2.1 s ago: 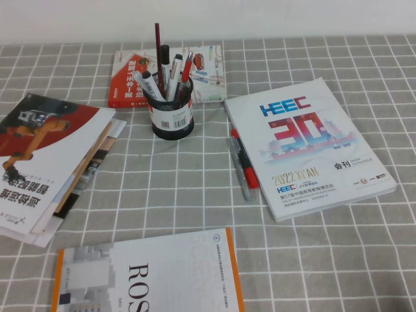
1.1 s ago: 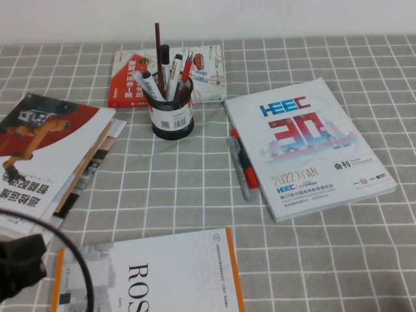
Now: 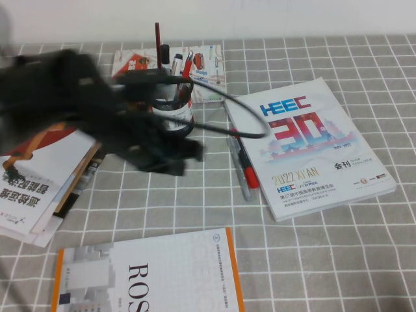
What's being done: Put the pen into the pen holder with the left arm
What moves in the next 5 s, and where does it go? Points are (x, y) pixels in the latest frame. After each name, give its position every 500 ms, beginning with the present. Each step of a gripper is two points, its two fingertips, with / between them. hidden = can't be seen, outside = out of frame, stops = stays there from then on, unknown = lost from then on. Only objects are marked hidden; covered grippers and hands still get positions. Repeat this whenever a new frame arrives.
grey pen: (239, 169) (239, 169) (239, 169) (239, 169) (233, 170) (228, 172) (223, 160) (215, 115) (194, 61) (169, 39) (174, 48)
robot's left gripper: (183, 168)/(183, 168) (243, 175)/(243, 175) (230, 165)/(247, 170) (229, 163)/(248, 165) (226, 173)/(245, 176) (227, 179)/(230, 180) (223, 177)/(225, 178) (211, 130)/(214, 131) (184, 69)/(188, 70) (171, 46)/(174, 47) (172, 56)/(175, 57)

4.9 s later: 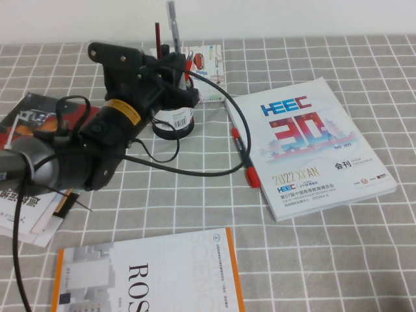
grey pen: (178, 47) (167, 54) (167, 61) (163, 61) (164, 68) (164, 78) (163, 89) (163, 96) stops
robot's left gripper: (177, 58)/(180, 58) (169, 64)/(171, 65) (169, 70)/(172, 71) (163, 69)/(165, 69) (165, 76)/(167, 76) (162, 76)/(169, 78) (147, 43)/(164, 46) (148, 27)/(148, 27) (66, 96)/(66, 96) (1, 202)/(1, 202) (26, 267)/(26, 267)

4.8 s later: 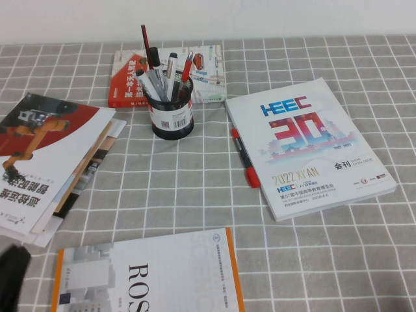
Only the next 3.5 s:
robot's left gripper: (18, 252)/(18, 252) (23, 273)/(23, 273) outside outside outside stops

